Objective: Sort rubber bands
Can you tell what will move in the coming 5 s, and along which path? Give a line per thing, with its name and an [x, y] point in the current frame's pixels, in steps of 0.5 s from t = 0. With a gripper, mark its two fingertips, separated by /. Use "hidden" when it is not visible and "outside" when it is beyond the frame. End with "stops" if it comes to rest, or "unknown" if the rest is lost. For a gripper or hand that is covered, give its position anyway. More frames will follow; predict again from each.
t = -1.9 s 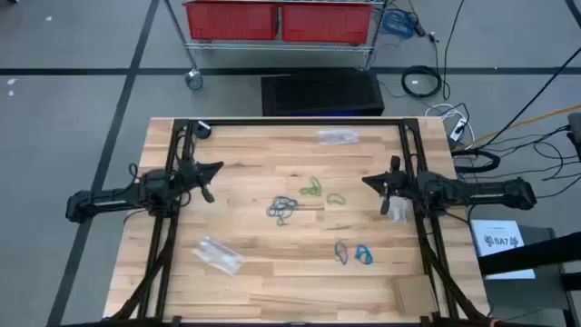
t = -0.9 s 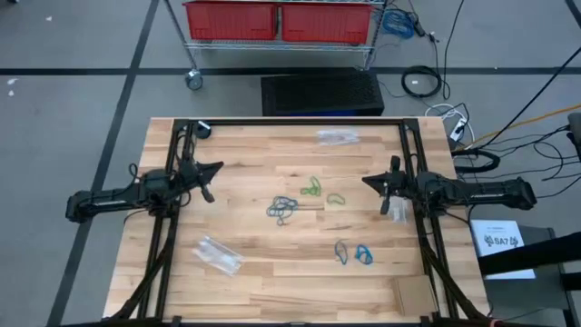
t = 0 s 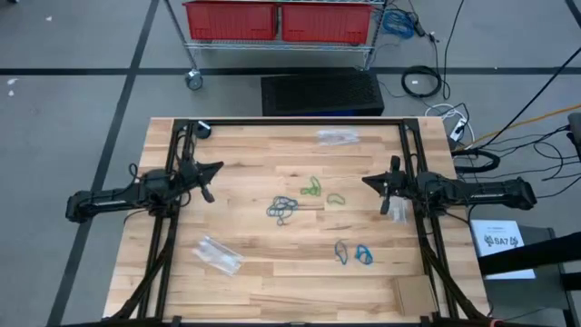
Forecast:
clear plastic zip bag: [219, 256] [219, 256] [219, 256] [219, 256] [219, 256] [219, 256] [219, 256] [228, 239] [244, 197] [249, 181] [250, 179]
robot's left gripper: [225, 164]/[225, 164] [225, 164]/[225, 164] [224, 163]/[224, 164] [217, 153]/[217, 153] [239, 159]/[240, 159] [254, 215]/[253, 216] [224, 251]/[224, 251] [232, 241]/[232, 241] [249, 192]/[249, 192] [252, 160]/[252, 160] [231, 184]/[231, 184]

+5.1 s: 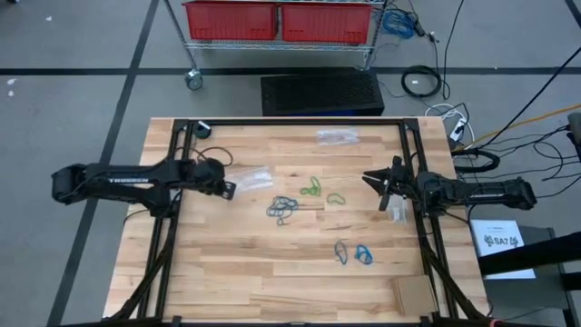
clear plastic zip bag: [250, 179] [252, 178] [253, 178] [253, 178] [253, 178] [253, 178] [254, 178] [256, 178] [259, 179] stops
robot's left gripper: [225, 187]/[225, 187] [228, 192]/[232, 191] [233, 189]/[237, 188] [231, 186]/[235, 184] [229, 175]/[233, 174] [231, 183]/[234, 182] [230, 184]/[236, 183] [228, 178]/[234, 177] [233, 182]/[240, 180] [235, 186]/[241, 185] [236, 184]/[236, 184]

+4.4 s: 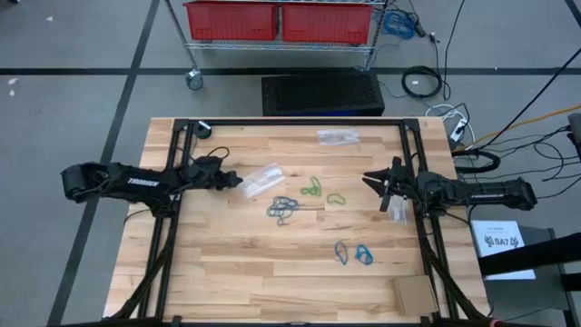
clear plastic zip bag: [261, 180] [263, 180] [264, 181] [266, 181] [267, 181] [269, 180] [273, 179] [277, 179] [281, 180] stops
robot's left gripper: [235, 186]/[241, 186] [235, 185]/[236, 185] [242, 191]/[243, 191] [238, 190]/[244, 189] [239, 187]/[244, 186] [251, 181]/[252, 181] [256, 171]/[256, 171] [253, 172]/[257, 173] [264, 172]/[270, 174] [269, 171]/[269, 171] [272, 160]/[272, 160]

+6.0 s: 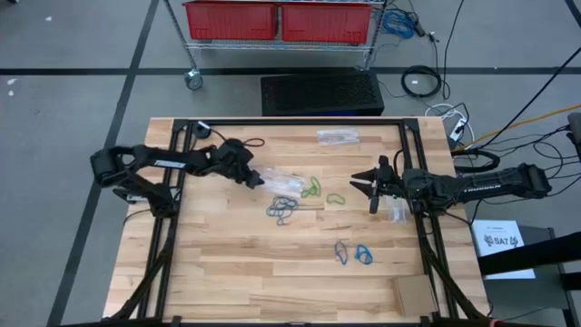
clear plastic zip bag: [282, 183] [284, 183] [287, 183] [290, 180] [287, 190] [281, 209] [276, 222] [274, 224] [278, 220] [287, 207] [293, 192]
robot's left gripper: [258, 180]/[264, 183] [259, 186]/[265, 188] [262, 183]/[267, 185] [269, 177]/[269, 177] [272, 180]/[272, 180] [268, 204]/[268, 204] [259, 212]/[259, 212] [259, 212]/[259, 212] [260, 209]/[260, 209] [261, 202]/[261, 202] [269, 179]/[269, 185]
robot's right gripper: [350, 181]/[351, 176] [350, 181]/[351, 176] [350, 181]/[351, 176] [349, 181]/[351, 175] [332, 184]/[333, 177] [307, 191]/[303, 180] [284, 201]/[280, 193] [268, 206]/[263, 198] [269, 220]/[269, 219] [275, 197]/[275, 197] [286, 182]/[286, 182]

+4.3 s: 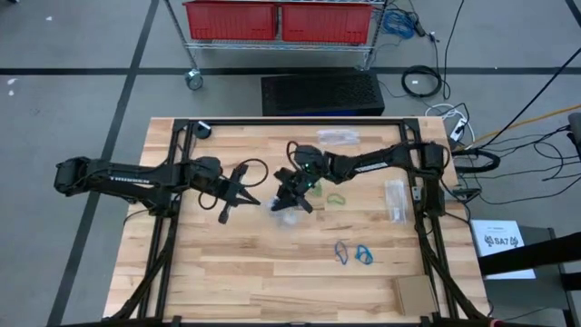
clear plastic zip bag: [284, 213] [290, 198] [296, 182] [300, 177] [301, 177] [302, 175] [302, 173] [300, 172] [297, 171] [294, 170] [291, 169]
robot's left gripper: [259, 204]/[259, 204] [268, 184]/[268, 186] [274, 171]/[275, 181] [284, 170]/[285, 179] [285, 175]/[285, 175] [283, 171]/[283, 171] [284, 168]/[284, 168] [283, 164]/[283, 164] [280, 163]/[280, 163] [275, 160]/[275, 160] [272, 159]/[272, 159]
robot's right gripper: [272, 209]/[271, 209] [281, 186]/[281, 186] [285, 178]/[285, 178] [287, 179]/[287, 179] [289, 180]/[289, 180] [295, 168]/[294, 160] [284, 171]/[284, 165] [286, 168]/[286, 166] [294, 172]/[294, 172] [305, 177]/[305, 176] [312, 178]/[312, 174]

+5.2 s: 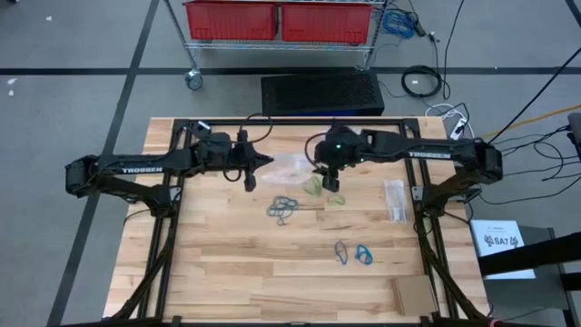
robot's right gripper: [312, 171]/[313, 163] [312, 169]/[312, 164] [293, 167]/[293, 163] [286, 162]/[286, 162] [285, 158]/[285, 158] [284, 164]/[284, 164] [287, 161]/[287, 161] [286, 164]/[286, 164] [281, 160]/[281, 160] [281, 167]/[281, 167] [279, 172]/[279, 172]

